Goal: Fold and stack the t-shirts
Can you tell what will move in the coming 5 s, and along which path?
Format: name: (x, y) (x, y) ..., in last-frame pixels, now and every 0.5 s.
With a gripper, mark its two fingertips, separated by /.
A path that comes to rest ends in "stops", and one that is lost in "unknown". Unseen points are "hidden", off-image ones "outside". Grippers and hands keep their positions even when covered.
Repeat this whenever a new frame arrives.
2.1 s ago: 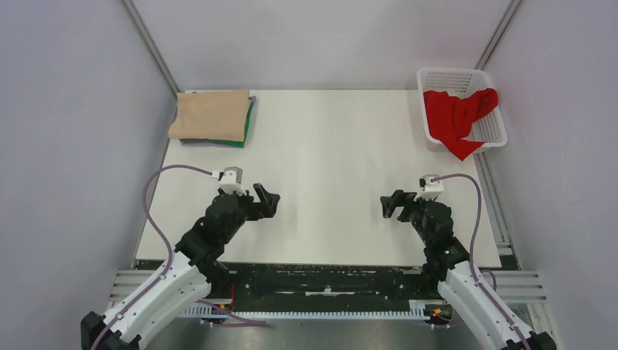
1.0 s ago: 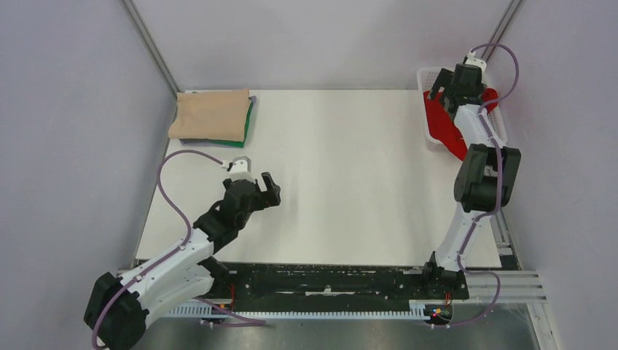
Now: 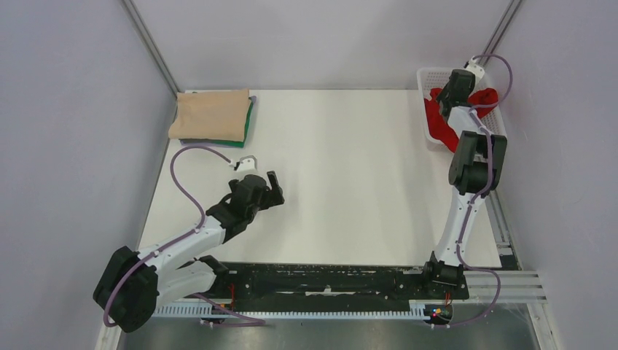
red t-shirt: (456, 117) (434, 94) (395, 109) (353, 186) (353, 188) (355, 189) (353, 190) (347, 190) (334, 182) (337, 162) (360, 183)
robot's left gripper: (255, 195)/(280, 189) (250, 192)/(274, 184) (232, 208)/(257, 197) (227, 212)/(252, 200) (277, 219)/(299, 214) (301, 221)/(321, 221) (322, 216)/(322, 216) (299, 216)/(299, 216) (268, 186)/(268, 186) (209, 165)/(209, 165) (222, 165)/(222, 165)
robot's right gripper: (448, 95)/(449, 96) (483, 16)/(483, 16) (375, 40)/(376, 40) (365, 158)/(390, 154) (369, 139)/(397, 132) (333, 144)/(354, 128) (323, 153)/(339, 136) (339, 144)/(339, 144) (397, 107)/(398, 107) (459, 100)/(460, 100) (472, 103)/(473, 103)

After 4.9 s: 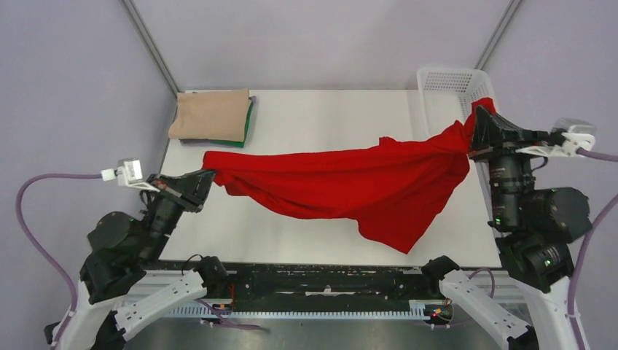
red t-shirt: (362, 183) (349, 185) (342, 181) stops
robot's left gripper: (216, 165)/(216, 165) (247, 187)/(247, 187) (244, 176)/(256, 170) (230, 178)/(253, 164) (234, 200)/(250, 185) (245, 188)/(256, 177) (250, 180)/(252, 178) (250, 186)/(252, 184) (251, 184)/(251, 184) (249, 185)/(249, 185) (250, 192)/(250, 192)
robot's right gripper: (481, 102)/(482, 103) (418, 127)/(419, 127) (398, 108)/(399, 108) (385, 121)/(413, 121) (393, 163)/(421, 167) (399, 165)/(427, 170) (399, 167)/(428, 173) (399, 171)/(428, 176) (400, 171)/(429, 176) (380, 211)/(408, 207) (382, 227)/(400, 223)

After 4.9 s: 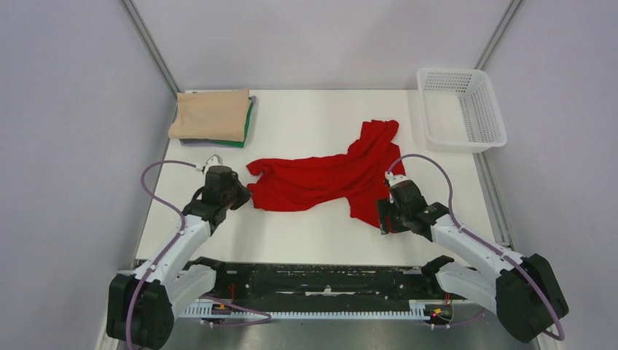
red t-shirt: (343, 178) (342, 177) (340, 172) (328, 157) (347, 160) (339, 207) (328, 215) (326, 212) (325, 205) stops
robot's left gripper: (250, 192)/(250, 192) (249, 192)/(249, 192) (249, 174)/(249, 174) (229, 135)/(229, 135) (164, 112)/(164, 112) (132, 138)/(132, 138) (212, 130)/(212, 130) (232, 142)/(232, 142) (237, 128)/(253, 116) (242, 128)/(264, 114) (244, 165)/(266, 152)
robot's right gripper: (381, 227)/(401, 222) (384, 221)/(390, 220) (392, 199)/(393, 199) (427, 136)/(427, 136) (522, 93)/(523, 93) (542, 121)/(542, 121) (448, 111)/(448, 111) (413, 132)/(413, 132) (388, 114)/(398, 114) (365, 131)/(391, 130) (344, 142)/(366, 139)

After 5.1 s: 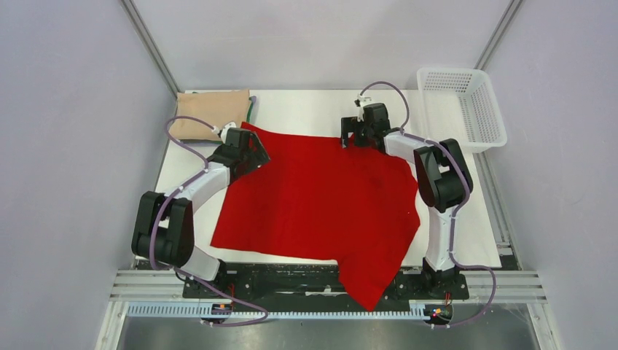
red t-shirt: (324, 203) (324, 203) (324, 202) (325, 201) (330, 189) (334, 176) (335, 171) stops
robot's left gripper: (244, 170)/(266, 158) (243, 174)/(265, 162) (246, 168)/(268, 157) (260, 169)/(284, 161) (267, 161)/(289, 154) (278, 144)/(300, 136) (259, 169)/(284, 161) (230, 223)/(253, 209) (228, 223)/(243, 212) (236, 213)/(243, 208) (242, 206)/(242, 206)
robot's right gripper: (342, 141)/(364, 139) (331, 124)/(352, 124) (333, 120)/(355, 118) (359, 163)/(384, 159) (366, 154)/(391, 153) (372, 136)/(396, 136) (388, 155)/(415, 157) (387, 185)/(412, 186) (388, 188)/(414, 190) (388, 191)/(415, 193) (390, 192)/(416, 194)

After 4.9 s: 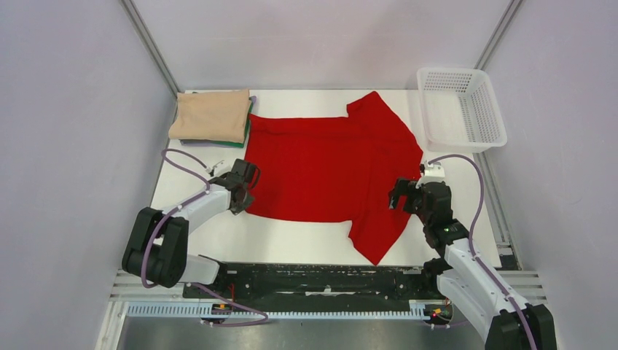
robot's left gripper: (241, 206)/(241, 206) (238, 212)/(238, 212) (239, 213)/(239, 213) (238, 215)/(238, 215) (235, 220)/(235, 220) (235, 228)/(235, 228) (241, 209)/(241, 209) (240, 193)/(240, 193) (239, 177)/(239, 177) (232, 174)/(251, 156) (235, 187)/(254, 170)
robot's right gripper: (390, 192)/(416, 194) (375, 206)/(401, 200) (362, 263)/(378, 248) (373, 261)/(379, 255) (385, 270)/(385, 270) (381, 265)/(382, 264) (381, 221)/(381, 220) (392, 187)/(392, 187) (393, 167)/(393, 166) (378, 146)/(404, 141) (363, 191)/(387, 186)

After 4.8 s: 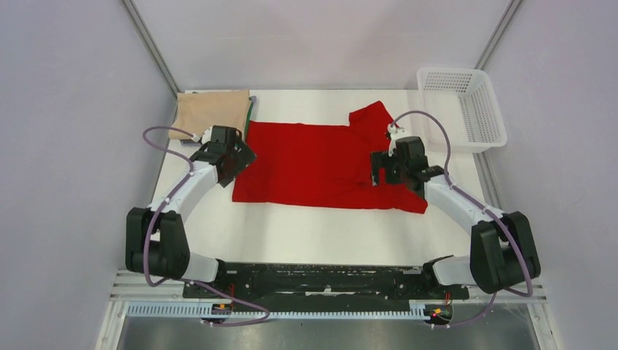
red t-shirt: (333, 164) (333, 164) (333, 164) (333, 164) (336, 170) (333, 187) (326, 199) (324, 203) stops
robot's left gripper: (233, 177)/(253, 160) (235, 192)/(255, 175) (234, 189)/(254, 172) (247, 181)/(266, 166) (252, 184)/(270, 169) (241, 219)/(262, 205) (231, 230)/(252, 214) (226, 231)/(247, 215) (226, 189)/(247, 173) (226, 171)/(244, 156) (229, 165)/(243, 155)
robot's right gripper: (371, 177)/(397, 173) (352, 190)/(375, 185) (337, 160)/(359, 157) (359, 175)/(384, 171) (372, 196)/(398, 193) (373, 220)/(399, 216) (365, 235)/(390, 229) (365, 238)/(391, 232) (354, 206)/(381, 199) (359, 200)/(386, 193) (360, 202)/(386, 196)

